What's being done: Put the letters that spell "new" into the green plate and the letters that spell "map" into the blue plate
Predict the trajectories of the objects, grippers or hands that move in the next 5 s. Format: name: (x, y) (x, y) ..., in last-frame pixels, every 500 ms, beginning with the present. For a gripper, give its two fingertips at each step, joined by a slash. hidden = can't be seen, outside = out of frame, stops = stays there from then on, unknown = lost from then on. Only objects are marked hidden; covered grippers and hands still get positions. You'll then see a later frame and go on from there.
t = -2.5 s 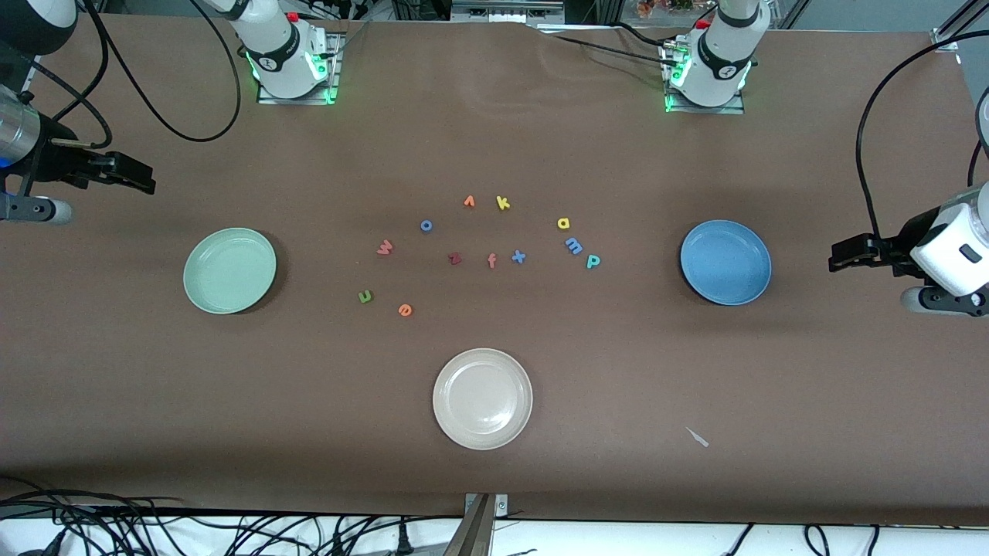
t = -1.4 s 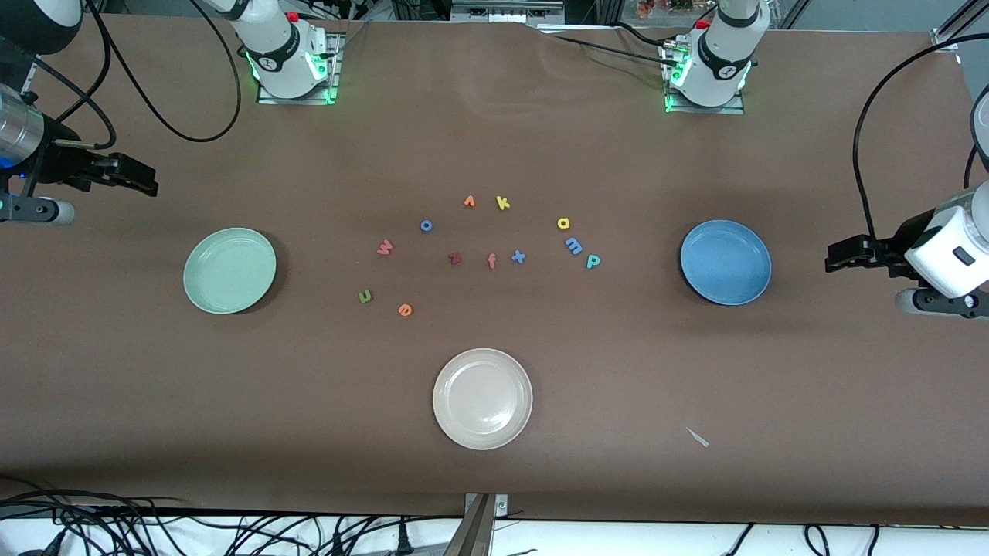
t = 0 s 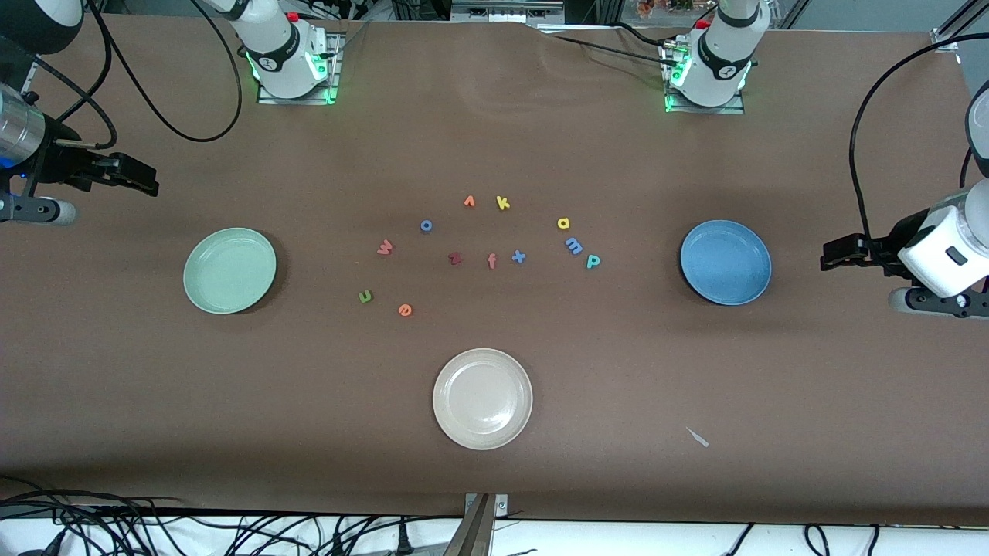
robot's right gripper: (93, 186)/(154, 191) (93, 186)/(154, 191) (93, 186)/(154, 191) (94, 186)/(154, 191) (94, 186)/(155, 191) (94, 186)/(155, 190) (94, 186)/(155, 190) (95, 186)/(155, 190) (99, 189)/(159, 194) (103, 193)/(163, 197) (109, 198)/(168, 202)

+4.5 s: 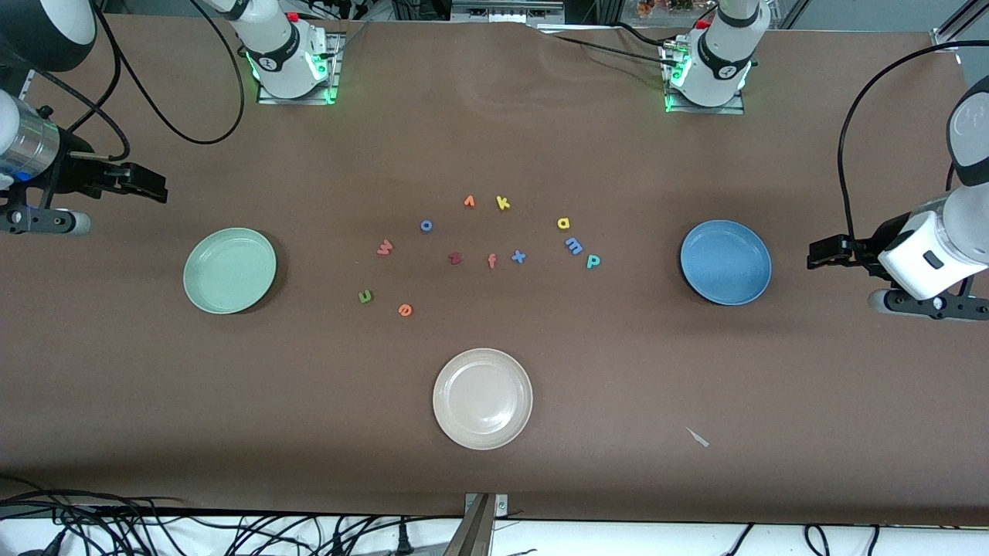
robot's left gripper: (810, 263)/(868, 269) (810, 263)/(868, 269) (810, 263)/(867, 269) (810, 263)/(867, 269) (809, 263)/(866, 269) (806, 264)/(863, 270) (803, 265)/(859, 271) (743, 275)/(793, 270) (664, 278)/(705, 261) (603, 257)/(639, 242) (585, 253)/(614, 242)
robot's right gripper: (103, 193)/(163, 197) (109, 198)/(168, 202) (115, 202)/(174, 206) (125, 208)/(182, 212) (172, 219)/(228, 219) (237, 253)/(287, 250) (301, 282)/(347, 287) (321, 293)/(362, 298) (330, 291)/(371, 287) stops

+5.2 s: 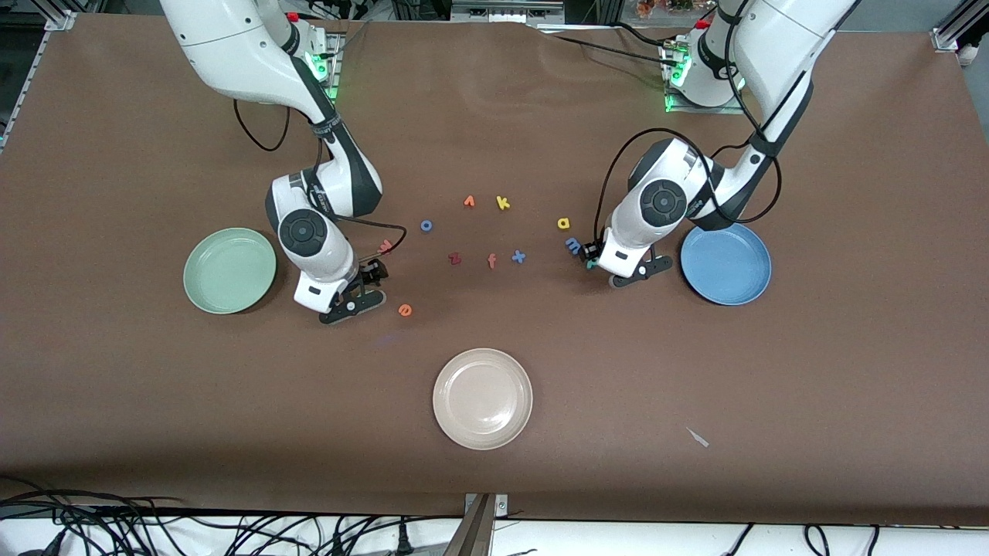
robot's left gripper: (587, 255)/(615, 244) (586, 258)/(612, 248) (578, 262)/(605, 252) (579, 266)/(605, 256) (578, 268)/(603, 258) (579, 268)/(601, 260) (583, 267)/(596, 262) (583, 267)/(597, 262) (611, 268)/(626, 263) (705, 280)/(721, 277) (736, 270)/(752, 269)
robot's right gripper: (337, 298)/(375, 284) (344, 302)/(376, 289) (355, 300)/(371, 294) (358, 300)/(369, 295) (324, 302)/(335, 299) (252, 282)/(265, 280) (213, 268)/(226, 266) (204, 271)/(238, 267) (221, 279)/(266, 271) (225, 278)/(272, 273) (249, 283)/(295, 275)

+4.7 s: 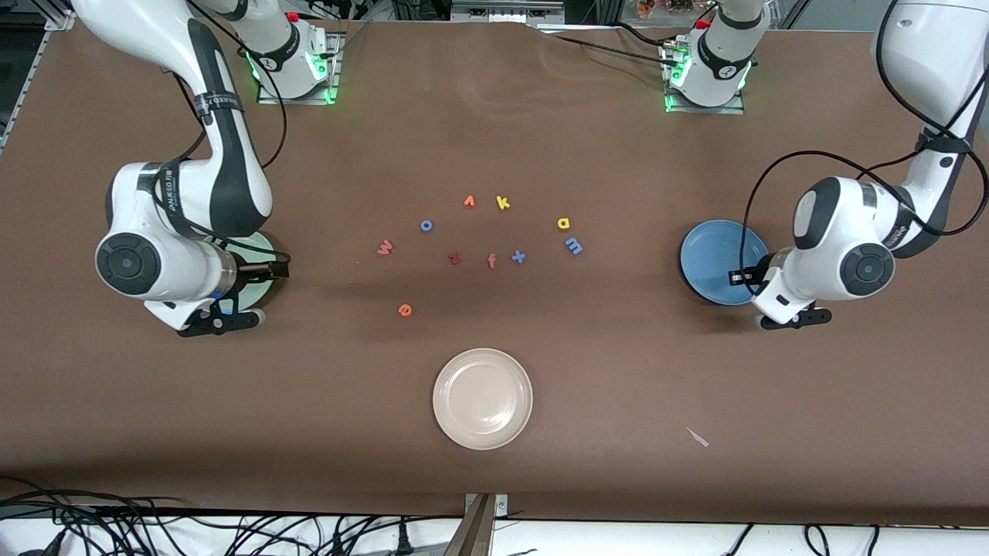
robot's left gripper: (733, 277)/(749, 275) (729, 269)/(750, 267) (707, 273)/(749, 268) (610, 245)/(648, 234) (567, 253)/(599, 235) (566, 257)/(592, 239) (562, 252)/(582, 238) (566, 248)/(575, 242) (597, 250)/(607, 244) (701, 252)/(713, 249) (714, 247)/(726, 245)
robot's right gripper: (230, 280)/(277, 274) (263, 287)/(308, 278) (305, 286)/(349, 289) (357, 280)/(393, 296) (364, 257)/(397, 274) (369, 251)/(396, 266) (372, 250)/(392, 261) (378, 247)/(395, 256) (384, 249)/(393, 254) (330, 248)/(341, 252) (268, 250)/(280, 252)

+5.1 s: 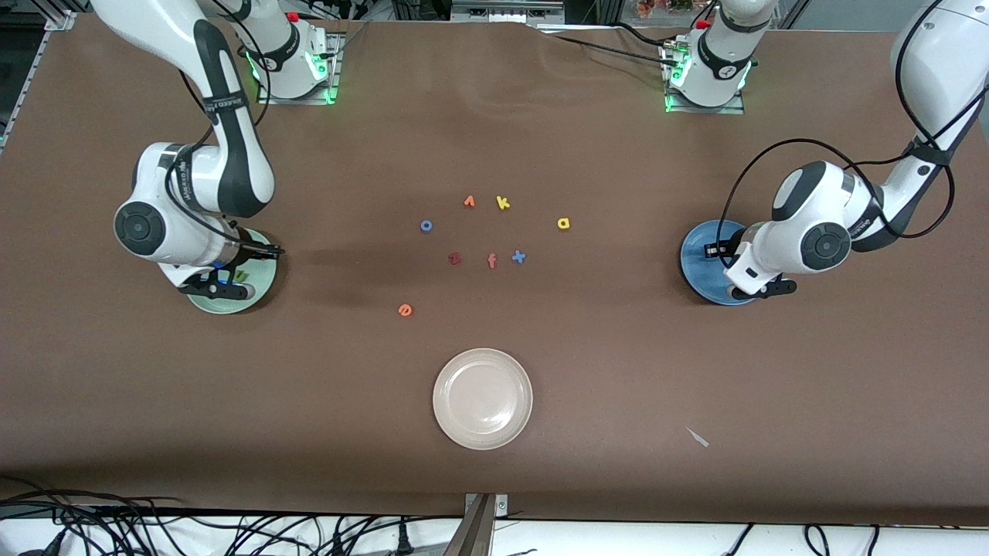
robot's left gripper: (709, 248)/(727, 246) (671, 250)/(711, 243) (560, 225)/(598, 214) (549, 221)/(585, 211) (554, 229)/(589, 218) (554, 229)/(588, 219) (555, 230)/(588, 220) (554, 231)/(586, 221) (554, 233)/(580, 225) stops
robot's right gripper: (259, 253)/(271, 255) (236, 268)/(251, 269) (229, 277)/(271, 281) (293, 289)/(331, 301) (350, 304)/(384, 324) (375, 307)/(409, 325) (385, 306)/(417, 322) (394, 309)/(416, 319) (402, 313)/(412, 318) (385, 310)/(396, 314) (299, 296)/(312, 298)

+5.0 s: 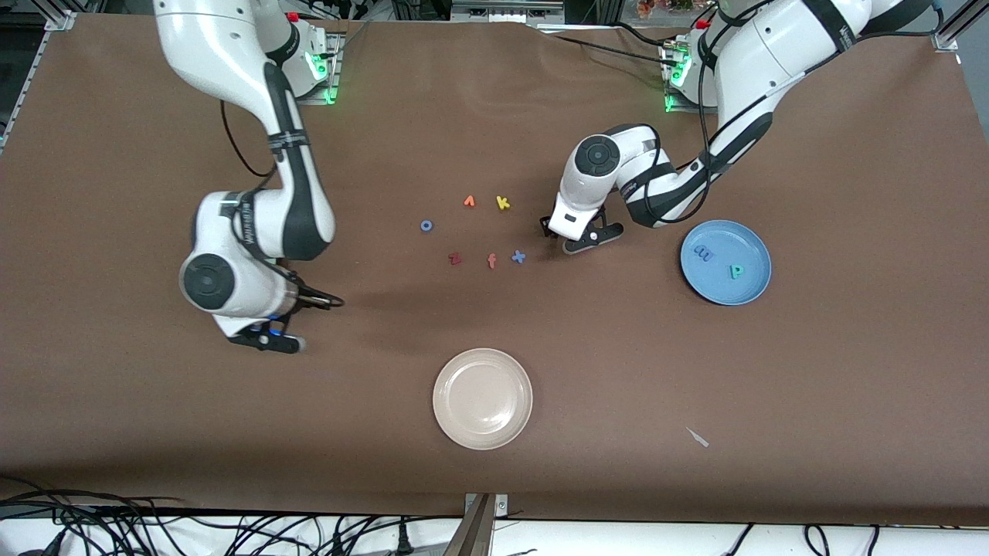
robot's left gripper: (554, 233)/(576, 225) (553, 231)/(572, 224) (556, 229)/(566, 225) (572, 246)/(582, 241) (655, 268)/(667, 264) (735, 266)/(747, 264) (718, 271)/(742, 269) (748, 296)/(792, 291) (810, 297)/(864, 294) (838, 293)/(896, 290) (836, 295)/(893, 293)
robot's right gripper: (304, 297)/(317, 300) (254, 280)/(266, 281) (238, 268)/(258, 268) (229, 262)/(271, 263) (225, 246)/(269, 246) (229, 241)/(277, 239) (177, 225)/(227, 222) (100, 186)/(161, 184) (86, 189)/(147, 188) stops

